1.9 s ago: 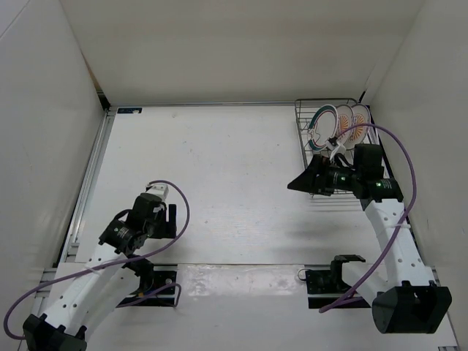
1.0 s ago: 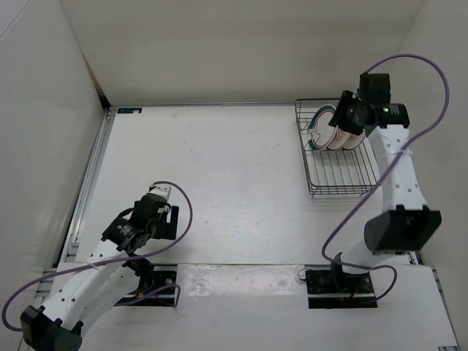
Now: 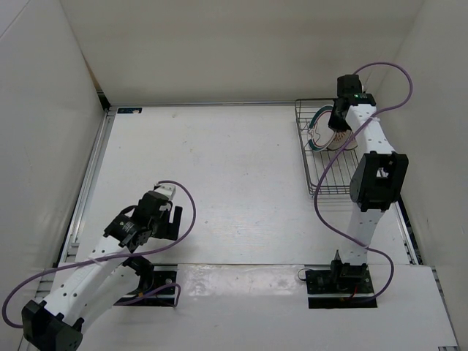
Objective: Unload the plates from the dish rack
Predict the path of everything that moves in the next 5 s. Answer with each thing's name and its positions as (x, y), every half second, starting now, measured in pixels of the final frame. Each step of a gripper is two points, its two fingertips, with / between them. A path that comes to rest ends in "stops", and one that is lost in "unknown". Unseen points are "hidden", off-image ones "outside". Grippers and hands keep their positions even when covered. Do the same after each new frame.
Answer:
green-rimmed plate: (323, 128) (325, 124) (311, 131) (245, 185) (209, 203) (203, 199) stops
orange sunburst plate: (339, 127) (339, 127) (339, 127) (339, 127) (339, 127) (339, 127) (339, 127) (339, 127) (339, 126) (341, 126) (341, 108)
robot's right gripper: (336, 131)/(336, 131) (338, 127)/(338, 127) (330, 141)/(330, 141) (258, 198)/(258, 198) (224, 198)/(226, 198) (236, 180)/(245, 181) (340, 99)/(352, 103) (347, 125)/(356, 129) (345, 131)/(350, 134) (346, 132)/(346, 132) (357, 121)/(357, 121)

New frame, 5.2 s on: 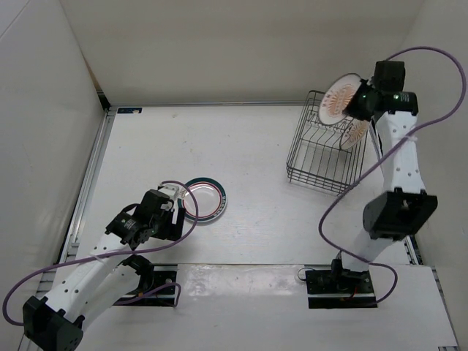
orange sunburst plate: (340, 99) (269, 187) (267, 197) (261, 198) (257, 198) stops
orange sunburst plate: (356, 129) (356, 129) (356, 129) (356, 129) (356, 129) (356, 129) (356, 129) (356, 129) (346, 129) (308, 128) (337, 127)
wire dish rack: (330, 142) (330, 142) (330, 142) (330, 142) (330, 142) (330, 142) (330, 142) (330, 142) (323, 144) (299, 153) (323, 149)
robot's right gripper: (343, 112)/(343, 112) (277, 198)/(277, 198) (273, 208)/(273, 208) (272, 210)/(275, 213) (275, 209)/(285, 216) (315, 185)/(324, 195) (322, 178)/(327, 191) (321, 170)/(324, 183) (327, 180)/(328, 182) (333, 189)/(333, 189) (344, 189)/(344, 189)

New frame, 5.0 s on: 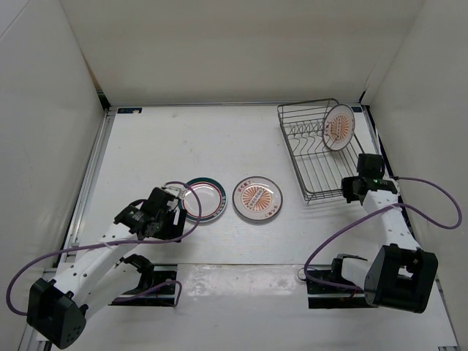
orange sunburst plate: (339, 127) (353, 125) (358, 124) (358, 124) (358, 124) (358, 124) (358, 121) (359, 119) (371, 106) (341, 114) (269, 183)
wire dish rack: (324, 149) (337, 145) (341, 143) stops
robot's right gripper: (344, 189)/(344, 189) (355, 185)/(355, 185) (359, 170)/(359, 187) (368, 153)/(373, 170) (375, 124)/(386, 136) (369, 130)/(374, 134) (369, 130)/(369, 130) (371, 129)/(371, 129) (384, 117)/(384, 117) (356, 117)/(356, 117) (286, 199)/(286, 199)

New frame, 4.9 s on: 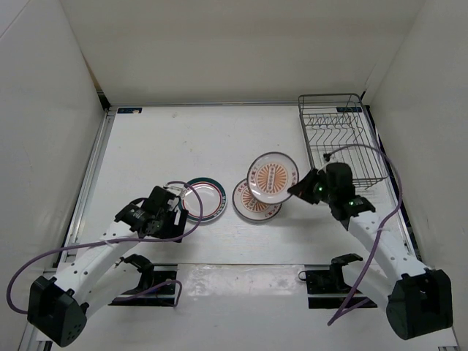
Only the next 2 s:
orange sunburst plate: (273, 178) (261, 196) (258, 198) stops
robot's right gripper: (289, 189)/(289, 189) (274, 209)/(274, 209) (271, 201)/(279, 208) (282, 200)/(297, 208) (307, 217)/(330, 220)

